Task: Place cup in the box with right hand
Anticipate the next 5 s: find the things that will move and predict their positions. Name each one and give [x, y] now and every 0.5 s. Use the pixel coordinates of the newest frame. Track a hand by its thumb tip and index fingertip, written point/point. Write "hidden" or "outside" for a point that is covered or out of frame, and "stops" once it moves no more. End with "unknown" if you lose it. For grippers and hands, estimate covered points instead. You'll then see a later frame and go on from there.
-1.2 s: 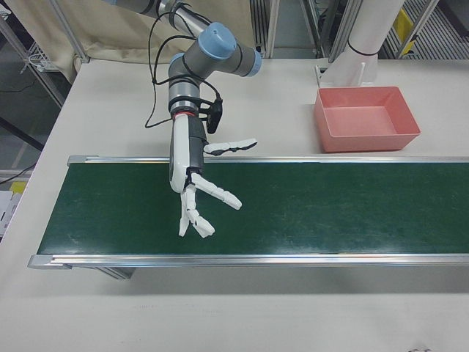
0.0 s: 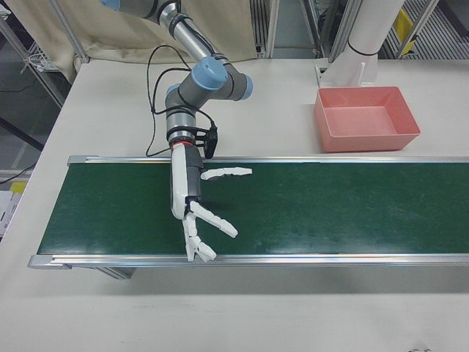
blue plastic cup: hidden hidden hidden hidden hidden [435, 203] [395, 203] [354, 203] [316, 201] [284, 197] [251, 192]
five-fingered robot hand: [251, 172]/[236, 234] [252, 176]/[236, 238] [251, 177]/[235, 239] [252, 177]/[236, 239] [255, 175]/[241, 239] [259, 173]/[245, 238] [263, 176]/[250, 239] [265, 172]/[254, 236] [262, 170]/[256, 231] [252, 170]/[252, 224] [242, 171]/[248, 216]

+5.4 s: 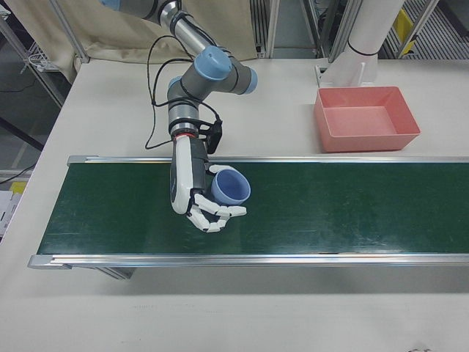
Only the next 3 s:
blue plastic cup: [228, 189] [299, 130] [363, 78] [351, 93] [340, 109] [354, 121] [369, 132]
five-fingered robot hand: [234, 171]/[245, 211] [308, 115]/[322, 143] [375, 64]/[393, 82] [383, 61]/[403, 85] [392, 58]/[414, 88] [363, 67]/[384, 112] [334, 77]/[355, 136]

